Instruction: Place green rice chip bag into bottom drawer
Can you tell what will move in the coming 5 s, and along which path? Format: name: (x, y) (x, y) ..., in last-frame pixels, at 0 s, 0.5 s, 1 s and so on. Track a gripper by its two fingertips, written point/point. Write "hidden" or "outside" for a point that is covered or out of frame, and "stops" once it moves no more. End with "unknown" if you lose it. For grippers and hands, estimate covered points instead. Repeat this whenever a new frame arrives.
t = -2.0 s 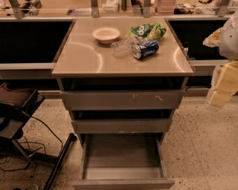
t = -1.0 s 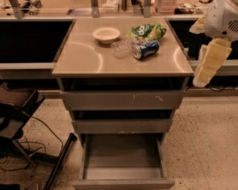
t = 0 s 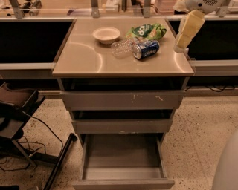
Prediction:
robot gripper with yellow fingers: (178, 50)/(174, 8) (171, 50)/(170, 12) (163, 49)/(165, 16) (155, 45)/(161, 19) (146, 42)/(157, 23) (144, 39)/(154, 23) (140, 32)/(149, 20) (137, 27)/(148, 17) (135, 29)/(146, 20) (133, 32)/(144, 22) (130, 36)/(141, 26)

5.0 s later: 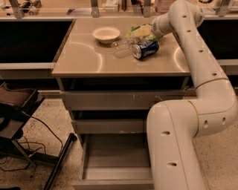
green rice chip bag: (146, 32) (146, 32) (143, 33) (138, 32) (131, 32) (135, 29) (139, 27) (149, 14) (161, 8) (174, 16) (181, 21)
white bowl: (106, 35) (106, 35) (106, 35) (104, 35) (100, 34) stops
robot gripper with yellow fingers: (130, 36)/(141, 26) (129, 35)/(141, 26) (127, 34)/(136, 27) (131, 33)/(137, 29) (136, 32)/(139, 30) (140, 28)/(142, 26) (144, 24)/(146, 22) (159, 10)/(160, 7) (174, 1)/(177, 0) (189, 9)/(191, 6) (198, 12)/(200, 8)

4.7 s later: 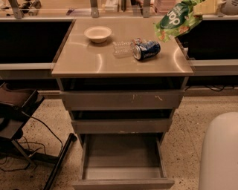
green rice chip bag: (178, 19) (183, 22) (187, 25) (194, 24) (206, 15) (211, 4) (203, 4) (194, 14) (181, 33) (176, 54) (174, 60)
robot gripper with yellow fingers: (193, 11)/(195, 7) (200, 13)/(202, 9) (206, 14)/(208, 10) (210, 15)/(213, 11) outside outside outside outside (202, 19)/(205, 13) (185, 50)/(191, 44) (182, 56)/(188, 51)

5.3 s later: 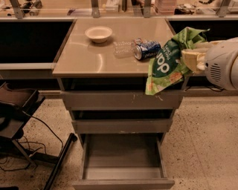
green rice chip bag: (174, 60) (168, 80) (162, 100) (158, 114) (159, 120) (160, 125) (160, 130) (154, 137) (148, 145) (146, 147) (141, 152)
robot gripper with yellow fingers: (182, 56)/(188, 50) (177, 76)/(182, 72) (172, 97)/(176, 93) (168, 113)/(172, 110) (167, 118)/(170, 115) (166, 124)/(169, 121) (166, 129)/(169, 127) (159, 135)/(161, 133) (152, 143)/(155, 141) (150, 144)/(153, 142) (147, 150)/(149, 148)

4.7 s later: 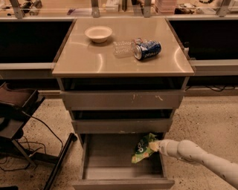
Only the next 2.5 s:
green rice chip bag: (145, 148) (139, 153) (138, 154) (139, 153) (140, 153) (141, 153)
robot gripper with yellow fingers: (149, 145)/(152, 143) (145, 152)/(147, 150) (145, 153)/(147, 151) (145, 152)/(147, 150) (142, 153)/(146, 148) (139, 154)/(145, 145)

